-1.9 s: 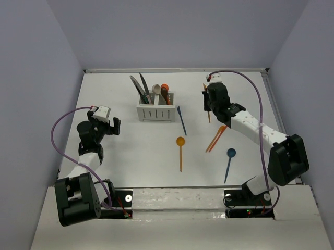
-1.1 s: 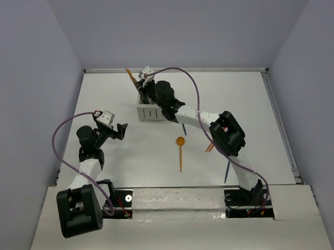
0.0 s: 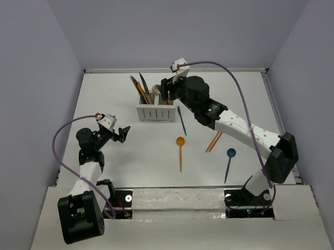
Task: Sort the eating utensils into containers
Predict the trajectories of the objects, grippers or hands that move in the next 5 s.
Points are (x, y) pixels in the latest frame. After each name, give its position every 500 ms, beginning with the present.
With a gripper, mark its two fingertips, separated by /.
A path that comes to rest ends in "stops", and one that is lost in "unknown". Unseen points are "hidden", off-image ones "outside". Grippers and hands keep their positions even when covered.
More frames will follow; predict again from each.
blue plastic knife: (182, 120) (182, 120) (184, 120) (191, 119) (197, 121) (199, 120) (199, 120) (199, 120) (201, 119) (203, 119) (190, 108)
white utensil caddy: (156, 107) (156, 106) (157, 104) (158, 103) (158, 103) (158, 103) (158, 103) (158, 101) stops
left gripper: (103, 114)/(130, 127) (103, 115)/(130, 127) (103, 115)/(130, 127) (103, 111)/(130, 123) (110, 99)/(133, 112) (125, 105)/(145, 117) (124, 99)/(145, 108) (123, 97)/(144, 104) (117, 97)/(140, 105) (109, 98)/(136, 107) (98, 103)/(127, 109)
right gripper: (161, 97)/(171, 98) (174, 115)/(181, 114) (183, 124)/(188, 122) (190, 121)/(194, 120) (196, 123)/(200, 123) (198, 123)/(201, 122) (198, 123)/(202, 122) (199, 122)/(202, 122) (200, 121)/(204, 121) (202, 120)/(205, 120) (189, 111)/(193, 110)

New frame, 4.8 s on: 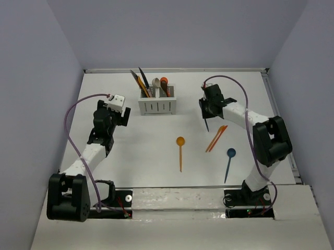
blue plastic knife: (204, 116) (173, 100) (143, 84) (137, 85) (142, 94) stops
yellow-orange plastic spoon: (181, 153) (181, 153) (181, 153) (181, 153) (181, 153) (181, 153) (181, 153) (180, 152) (180, 137) (190, 78) (176, 73)
left gripper: (101, 101)/(130, 108) (94, 105)/(124, 110) (88, 109)/(118, 112) (86, 110)/(116, 113) (86, 110)/(116, 113) (86, 111)/(116, 114) stops
right gripper: (203, 118)/(207, 117) (174, 104)/(177, 103) (145, 90)/(148, 88) (139, 89)/(143, 90) (142, 92)/(149, 99) (164, 117)/(177, 115) (173, 149)/(188, 147) (177, 152)/(182, 152) (178, 138)/(182, 138) (188, 81)/(191, 81) (173, 76)/(177, 76)

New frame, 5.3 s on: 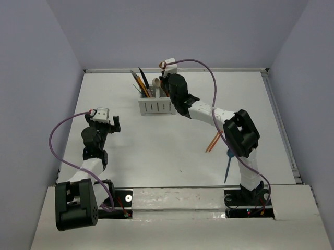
yellow-orange plastic spoon: (165, 78) (169, 84) (173, 91) (173, 91) (173, 91) (173, 91) (173, 91) (173, 91) (173, 91) hidden hidden
blue plastic spoon: (229, 165) (229, 165) (229, 165) (229, 165) (229, 165) (225, 163) (228, 159) (223, 128) (203, 77) (168, 80) (161, 87)
left gripper: (87, 113)/(117, 116) (87, 113)/(118, 116) (88, 114)/(118, 116) (88, 115)/(119, 117) (88, 116)/(119, 118) stops
right gripper: (162, 80)/(166, 79) (184, 106)/(195, 108) (205, 133)/(224, 138) (216, 151)/(238, 161) (218, 156)/(238, 168) (222, 160)/(229, 165) (226, 157)/(229, 160) (221, 128)/(225, 131) (200, 79)/(204, 80) (166, 82)/(170, 81) (165, 93)/(172, 94)

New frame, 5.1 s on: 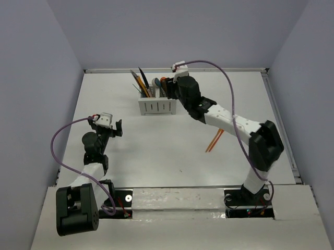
red-orange plastic knife: (219, 138) (219, 138) (219, 138) (219, 138) (220, 138) (224, 135) (194, 79) (148, 73) (139, 85) (142, 92) (142, 92)
left gripper: (90, 116)/(121, 119) (89, 116)/(121, 119) (89, 116)/(120, 118) (88, 116)/(120, 117) (88, 117)/(121, 118) (88, 117)/(121, 119) (85, 86)/(121, 98) (92, 94)/(124, 107) (96, 114)/(124, 123) (101, 120)/(127, 129) (103, 116)/(124, 123)
right gripper: (168, 97)/(176, 98) (190, 111)/(199, 113) (207, 128)/(214, 130) (217, 137)/(223, 139) (218, 136)/(222, 138) (223, 134)/(227, 135) (193, 81)/(196, 82) (147, 76)/(151, 74) (139, 90)/(144, 91) (156, 104)/(166, 111) (191, 126)/(208, 131)

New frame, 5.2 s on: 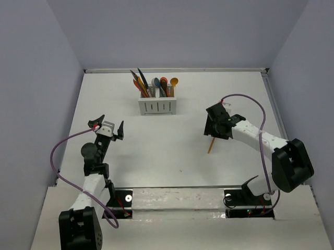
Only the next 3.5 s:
yellow-orange plastic knife: (214, 139) (214, 139) (214, 136) (173, 82) (150, 71) (146, 81) (143, 92) (142, 94)
right gripper: (205, 134)/(225, 139) (205, 140)/(221, 143) (210, 139)/(217, 140) (173, 92)/(176, 91) (158, 80)/(164, 80) (166, 84)/(174, 85) (173, 87)/(185, 89) (214, 116)/(226, 121)

